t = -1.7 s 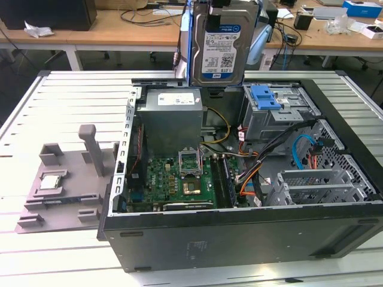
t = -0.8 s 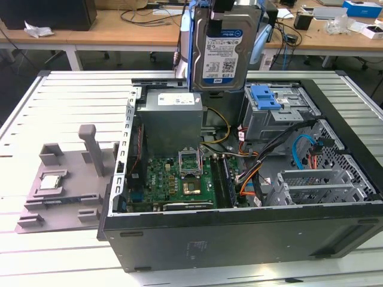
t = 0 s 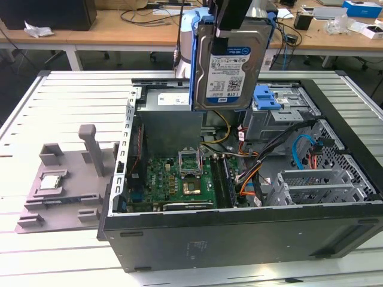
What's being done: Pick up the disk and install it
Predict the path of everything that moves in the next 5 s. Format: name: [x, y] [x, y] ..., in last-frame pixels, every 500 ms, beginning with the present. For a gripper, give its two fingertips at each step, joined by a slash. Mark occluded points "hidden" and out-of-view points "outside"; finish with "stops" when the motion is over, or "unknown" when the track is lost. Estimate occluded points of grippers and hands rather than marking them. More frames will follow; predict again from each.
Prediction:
hard disk in blue caddy: [229, 65] [230, 68] [231, 71] [232, 74] [234, 77] [235, 81] [236, 85] [237, 88] [238, 92] [239, 96] [241, 101]
black two-finger gripper: [218, 54]/[217, 47] [219, 57]/[218, 50] [220, 60]/[219, 53] [221, 63]/[220, 56] [222, 66]/[221, 59] [223, 70]/[222, 63] [225, 74]/[223, 66] [226, 78]/[224, 70] [226, 81]/[225, 73] [227, 85]/[226, 77] [229, 90]/[227, 82]

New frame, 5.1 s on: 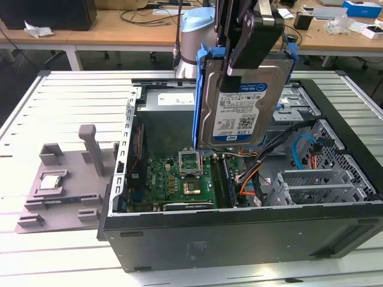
hard disk in blue caddy: [242, 102] [243, 108] [246, 114] [248, 120] [250, 127] [253, 133] [253, 135] [260, 136] [271, 135] [276, 135] [281, 135]
black two-finger gripper: [229, 91]/[227, 83] [231, 98]/[229, 89] [233, 104]/[231, 95] [235, 111]/[233, 102] [237, 118]/[235, 108] [239, 125]/[237, 114] [240, 128]/[237, 117] [248, 128]/[245, 118] [260, 128]/[257, 117] [266, 128]/[262, 117] [272, 128]/[268, 117]

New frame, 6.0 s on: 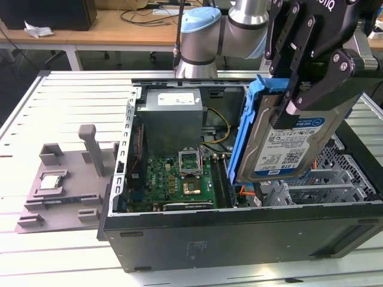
hard disk in blue caddy: [291, 135] [303, 135] [316, 134] [329, 134] [341, 133] [349, 132] [358, 131] [360, 132] [357, 133] [355, 135] [355, 135]
black two-finger gripper: [283, 128]/[278, 117] [297, 128]/[292, 117] [312, 127]/[306, 117] [326, 127]/[320, 116] [341, 127]/[333, 116] [350, 126]/[342, 115] [359, 125]/[351, 114] [361, 125]/[353, 115] [358, 127]/[351, 116] [355, 128]/[348, 118] [355, 129]/[348, 118]

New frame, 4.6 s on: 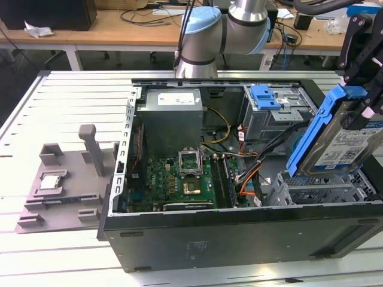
hard disk in blue caddy: [355, 135] [355, 135] [352, 138] [348, 143] [346, 146] [343, 149] [341, 152] [338, 155] [336, 157] [334, 160] [332, 162]
black two-finger gripper: [355, 129]/[348, 118] [355, 129]/[348, 118] [352, 132]/[345, 122] [347, 137]/[340, 127] [344, 140]/[337, 131] [342, 144]/[335, 134] [339, 147]/[332, 138] [337, 151]/[330, 141] [335, 154]/[328, 144] [333, 157]/[326, 147] [331, 160]/[325, 150]

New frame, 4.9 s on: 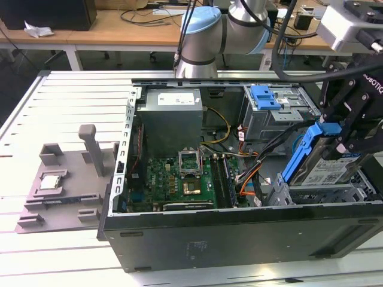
hard disk in blue caddy: [333, 161] [330, 165] [324, 172] [314, 185] [306, 197] stops
black two-finger gripper: [331, 159]/[325, 149] [330, 161]/[323, 151] [331, 162]/[322, 149] [327, 158]/[318, 150] [324, 154]/[315, 152] [323, 154]/[315, 151] [326, 153]/[318, 151] [334, 153]/[325, 149] [341, 153]/[332, 147] [348, 151]/[338, 145] [344, 146]/[334, 141]

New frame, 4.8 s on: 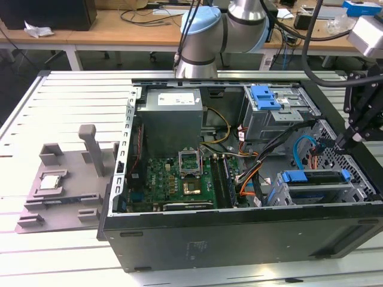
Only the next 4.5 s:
black two-finger gripper: [347, 149]/[336, 143] [341, 142]/[331, 138] [336, 139]/[327, 135] [333, 140]/[323, 139] [332, 140]/[321, 140] [331, 145]/[319, 139] stops

